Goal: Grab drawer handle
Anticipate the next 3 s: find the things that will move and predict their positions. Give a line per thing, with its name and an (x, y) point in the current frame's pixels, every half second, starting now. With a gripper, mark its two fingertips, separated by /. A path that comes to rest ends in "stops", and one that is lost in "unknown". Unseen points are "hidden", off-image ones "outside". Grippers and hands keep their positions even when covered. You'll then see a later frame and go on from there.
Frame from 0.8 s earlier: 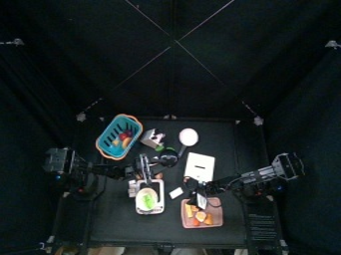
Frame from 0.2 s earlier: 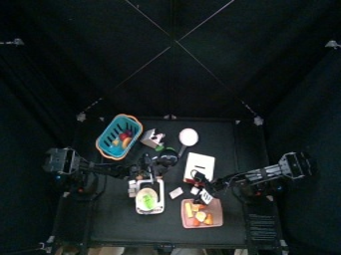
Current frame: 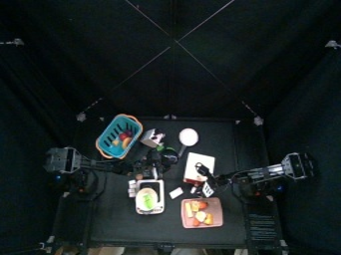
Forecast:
robot's left gripper: (171, 158)/(174, 168) (177, 169)/(179, 179) (182, 173)/(185, 181) (188, 176)/(192, 183) (193, 175)/(198, 180) (192, 175)/(198, 180) (195, 175)/(201, 180)
robot's right gripper: (193, 195)/(196, 190) (191, 181)/(194, 176) (192, 171)/(195, 165) (198, 162)/(200, 158) (199, 162)/(200, 160) stops

